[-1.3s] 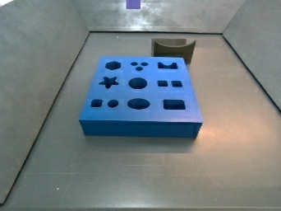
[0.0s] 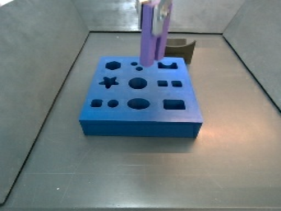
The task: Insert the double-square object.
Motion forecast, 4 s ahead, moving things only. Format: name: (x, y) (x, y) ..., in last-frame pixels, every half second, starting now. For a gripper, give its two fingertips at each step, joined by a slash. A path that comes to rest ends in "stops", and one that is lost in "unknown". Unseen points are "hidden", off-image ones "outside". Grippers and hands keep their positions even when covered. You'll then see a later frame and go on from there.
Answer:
purple double-square peg: (155, 33) (168, 37) (180, 33) (188, 35) (184, 54) (176, 61) (169, 63) (170, 68) (172, 73)
gripper: (159, 32)/(141, 26) (167, 37)/(155, 30) (177, 32)/(169, 25) (181, 32)/(178, 25) (178, 55)/(177, 46) (172, 62)/(171, 53) (161, 63)/(159, 54) (166, 65)/(164, 56) (163, 83)/(162, 73)

